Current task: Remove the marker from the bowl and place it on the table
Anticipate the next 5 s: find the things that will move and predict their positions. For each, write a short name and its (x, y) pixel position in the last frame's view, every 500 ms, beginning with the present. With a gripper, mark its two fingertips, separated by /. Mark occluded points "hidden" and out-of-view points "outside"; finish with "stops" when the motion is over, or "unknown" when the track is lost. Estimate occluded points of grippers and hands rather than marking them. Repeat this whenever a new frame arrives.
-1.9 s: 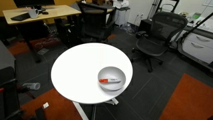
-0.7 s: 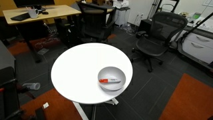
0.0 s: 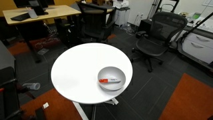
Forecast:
gripper: (44, 14)/(46, 7) (78, 33)/(77, 24) (95, 51)/(93, 40) (94, 70)/(93, 58) (94, 71)/(93, 59) (103, 73)/(100, 62) (110, 78)/(106, 66) (110, 83)/(106, 72) (113, 82)/(109, 71) (114, 85)/(109, 73) (114, 87)/(110, 76)

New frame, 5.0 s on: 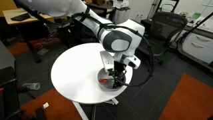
marker with red cap: (110, 81) (110, 81) (110, 81) (111, 81) (109, 78) (104, 72) (99, 65) (90, 66) (83, 69) (81, 71) (83, 72)
gripper: (114, 87)/(110, 76) (114, 88)/(110, 78) (112, 86)/(110, 82) (112, 85)/(111, 83) (110, 82)/(109, 79) (109, 75)/(108, 72) (101, 68)/(100, 66) (92, 68)/(90, 66) (83, 71)/(81, 70) (84, 73)/(82, 72) (87, 71)/(82, 70)

